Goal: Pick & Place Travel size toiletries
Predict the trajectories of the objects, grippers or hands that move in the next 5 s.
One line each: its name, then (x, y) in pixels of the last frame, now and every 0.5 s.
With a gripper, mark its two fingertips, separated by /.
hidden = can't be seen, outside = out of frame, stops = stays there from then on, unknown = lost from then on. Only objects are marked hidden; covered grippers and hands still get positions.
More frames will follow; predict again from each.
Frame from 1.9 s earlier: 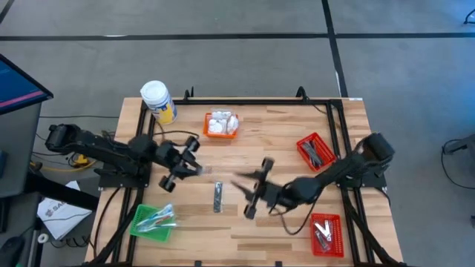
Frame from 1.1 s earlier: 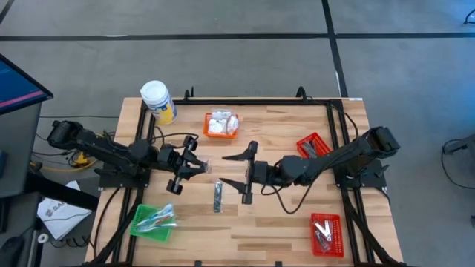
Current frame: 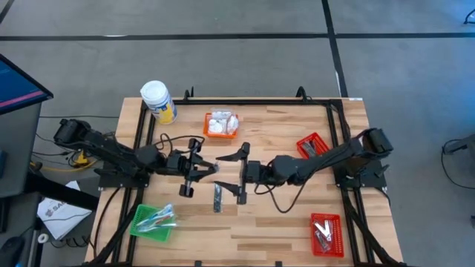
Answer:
packaged silver nail clipper: (214, 168) (216, 171) (216, 174) (222, 174) hidden hidden hidden hidden hidden hidden hidden
robot's left gripper: (216, 166)/(215, 170) (216, 169)/(216, 172) (216, 170)/(215, 173) (218, 167)/(217, 176) (209, 143)/(212, 157) (208, 143)/(211, 155) (209, 143)/(211, 155) (209, 140)/(212, 152) (211, 136)/(215, 147) stops
robot's right gripper: (215, 182)/(218, 160) (211, 189)/(212, 169) (211, 180)/(211, 173) (217, 174)/(218, 170) (235, 167)/(236, 166) (283, 181)/(283, 181) (304, 200)/(305, 200) (319, 224)/(319, 224) (323, 236)/(324, 236) (322, 233)/(323, 232) (321, 233)/(328, 226)

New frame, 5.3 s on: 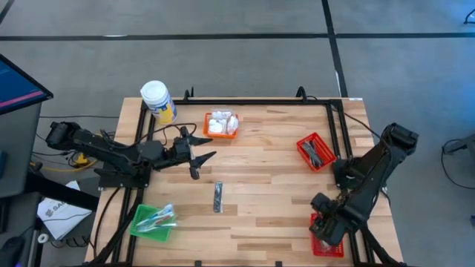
packaged metal nail file: (217, 197) (217, 197) (217, 197) (217, 197) (220, 196) (230, 194) (239, 192) stops
robot's left gripper: (213, 140)/(216, 151) (216, 154)/(217, 163) (219, 172)/(219, 174) (209, 191)/(209, 191) (215, 202)/(215, 202) (233, 193)/(233, 193) stops
robot's right gripper: (319, 222)/(326, 214) (290, 204)/(293, 196) (257, 194)/(258, 187) (249, 192)/(249, 190) (248, 185)/(248, 185) (251, 184)/(251, 184) (253, 182)/(253, 182) (246, 190)/(246, 190) (242, 191)/(242, 191) stops

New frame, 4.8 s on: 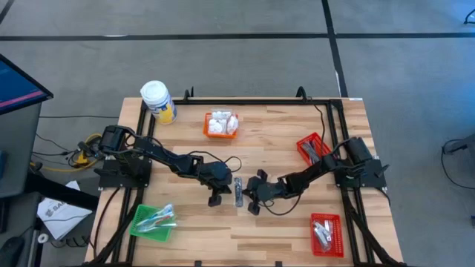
robot's left gripper: (231, 193)/(231, 193) (231, 193)/(231, 193) (233, 188)/(233, 188) (236, 184)/(233, 191) (238, 180)/(235, 188) (239, 183)/(236, 191) (240, 183)/(237, 190) (243, 187)/(239, 194) (242, 186)/(239, 193) (240, 188)/(240, 188) (236, 192)/(236, 192)

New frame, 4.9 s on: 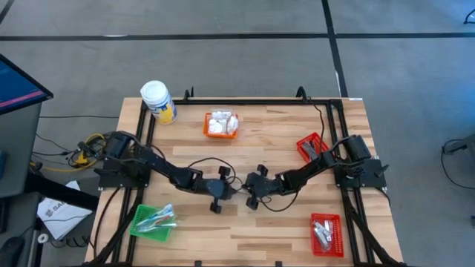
packaged metal nail file: (236, 191) (232, 191) (228, 185) (223, 184) (222, 183) (223, 183) (224, 183) (226, 182) (229, 183) stops
robot's left gripper: (236, 191)/(236, 191) (232, 190)/(231, 190) (228, 186)/(228, 186) (224, 185)/(223, 185) (224, 184)/(224, 185) (224, 184)/(224, 185) (224, 185)/(224, 186) (225, 183)/(225, 183) (230, 184)/(230, 185) stops
robot's right gripper: (244, 184)/(244, 184) (246, 182)/(246, 182) (248, 180)/(248, 180) (253, 182)/(253, 182) (250, 186)/(250, 186) (244, 187)/(244, 186) (234, 194)/(234, 185) (233, 194)/(233, 182) (233, 192)/(233, 180) stops

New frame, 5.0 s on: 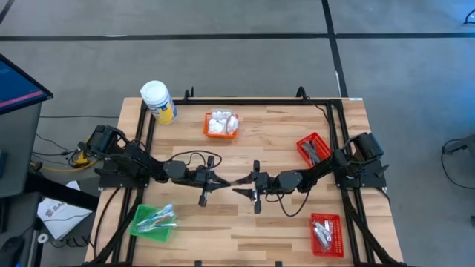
packaged metal nail file: (230, 184) (230, 185) (231, 185) (245, 174) (277, 159) (292, 155) (293, 158) (288, 169) (282, 181) hidden hidden
robot's left gripper: (230, 184)/(230, 185) (230, 184)/(230, 186) (231, 179)/(230, 186) (231, 167)/(231, 186) stops
robot's right gripper: (233, 189)/(233, 183) (233, 186)/(233, 186) (233, 186)/(233, 186) (245, 174)/(245, 174) (280, 160)/(280, 159) (299, 156)/(299, 156) (298, 160)/(298, 159) (302, 164)/(302, 164) (286, 185)/(286, 185) (297, 167)/(298, 167) (322, 151)/(322, 150)

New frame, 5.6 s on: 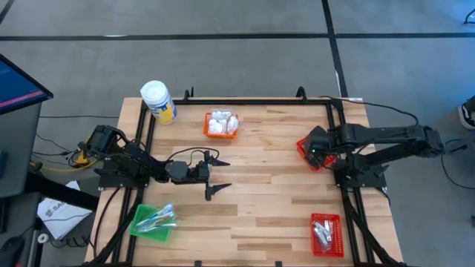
packaged metal nail file: hidden hidden (315, 165) (315, 166) (315, 166) hidden hidden hidden hidden hidden (320, 154)
red basket of nail files: (315, 151) (317, 160) (318, 165) (318, 165) (318, 165) (318, 165) (319, 159) (320, 156) (319, 154) (320, 152) (321, 151)
robot's right gripper: (318, 147)/(318, 147) (320, 151)/(320, 151) (316, 152)/(317, 151) (313, 149)/(316, 146) (302, 166)/(303, 163) (308, 176)/(308, 176) (309, 176)/(309, 176) (303, 173)/(303, 173) (304, 164)/(304, 164) (304, 156)/(304, 156) (309, 146)/(309, 146)

